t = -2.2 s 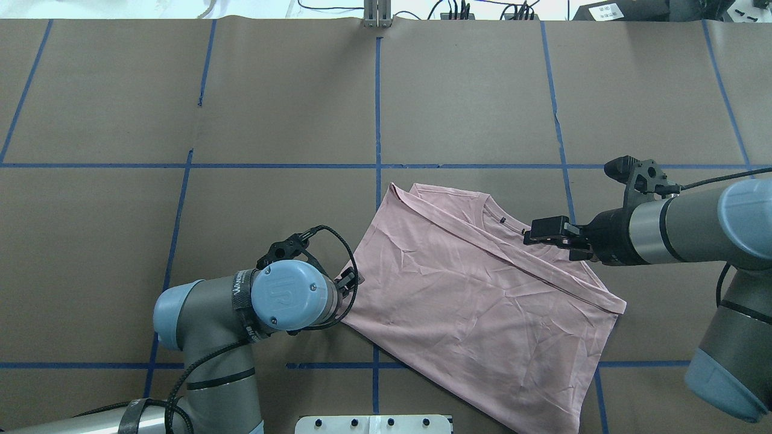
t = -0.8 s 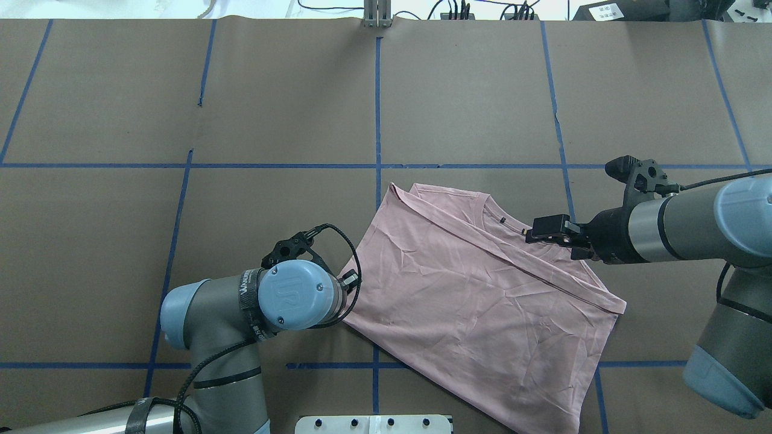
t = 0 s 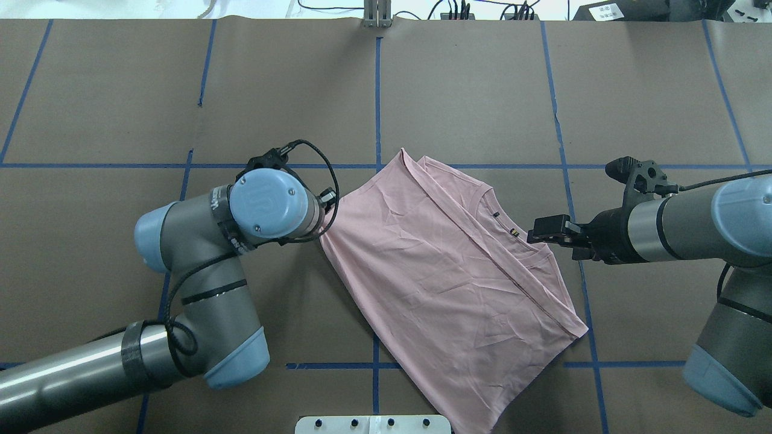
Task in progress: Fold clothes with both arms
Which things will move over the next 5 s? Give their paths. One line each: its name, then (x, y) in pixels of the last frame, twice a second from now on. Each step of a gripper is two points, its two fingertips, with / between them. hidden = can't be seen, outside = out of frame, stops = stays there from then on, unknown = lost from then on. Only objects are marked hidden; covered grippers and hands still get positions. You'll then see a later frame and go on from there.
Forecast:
pink t-shirt: (451, 278) (416, 244) (393, 217) (386, 207) stops
robot's left gripper: (315, 221)/(316, 220) (312, 143)/(313, 142) (314, 104)/(315, 103) (306, 92)/(318, 86) (295, 105)/(329, 85) (285, 168)/(322, 142) (293, 288)/(328, 255) (296, 334)/(330, 300) (290, 334)/(322, 302) (290, 332)/(320, 303) (302, 322)/(311, 314)
robot's right gripper: (529, 237)/(571, 253) (533, 232)/(574, 248) (535, 227)/(576, 243) (531, 223)/(572, 240) stops

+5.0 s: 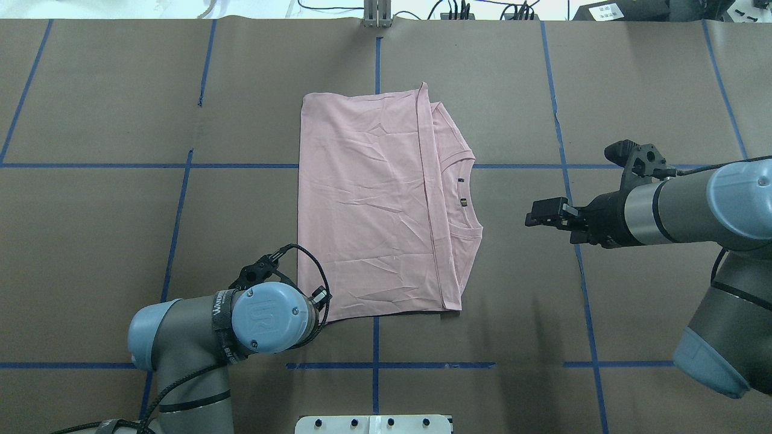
pink t-shirt: (384, 205) (384, 206) (384, 206) (384, 206) (384, 206) (384, 206) (384, 206) (384, 206) (384, 206) (384, 207) (382, 224)
robot's left gripper: (304, 321)/(309, 316) (310, 317)/(310, 316) (311, 303)/(312, 302) (312, 302)/(313, 301) (312, 302)/(313, 302) (312, 303)/(313, 302) (311, 302)/(313, 301) (311, 302)/(313, 301) (312, 302)/(313, 301) (312, 302)/(313, 302) (318, 324)/(319, 323)
robot's right gripper: (528, 221)/(569, 237) (529, 221)/(570, 238) (514, 233)/(555, 255) (462, 263)/(504, 288) (436, 269)/(476, 292) (439, 272)/(479, 294) (440, 274)/(478, 295) (447, 281)/(466, 291) (452, 285)/(455, 286) (449, 281)/(450, 282) (447, 286)/(449, 287)

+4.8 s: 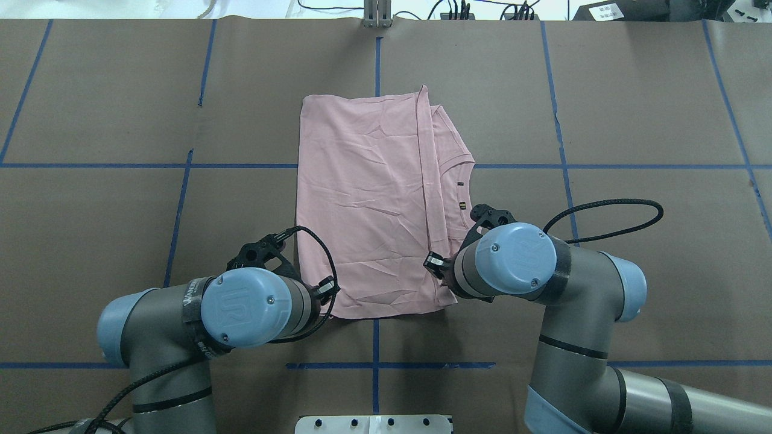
pink t-shirt: (384, 207) (379, 244) (374, 242) (372, 227) (375, 213) (375, 194) (375, 174) (376, 165) stops
robot's left gripper: (315, 307)/(316, 306) (313, 354)/(314, 353) (305, 354)/(306, 353) (298, 286)/(299, 286) (301, 256)/(303, 255) (302, 180)/(303, 179) (268, 112)/(277, 106) (253, 110)/(289, 90) (228, 94)/(267, 75) (100, 55)/(152, 48) outside
robot's right gripper: (447, 281)/(448, 282) (453, 305)/(455, 306) (446, 313)/(448, 314) (442, 258)/(444, 259) (440, 223)/(442, 224) (428, 158)/(429, 159) (433, 105)/(440, 110) (436, 77)/(468, 99) (502, 55)/(541, 74) (668, 62)/(714, 69) outside

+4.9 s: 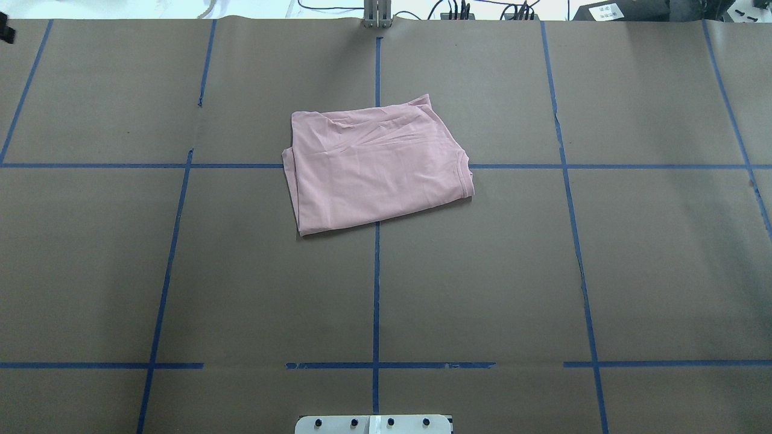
robot's left gripper: outside/(12, 39) outside outside outside outside outside outside outside stops

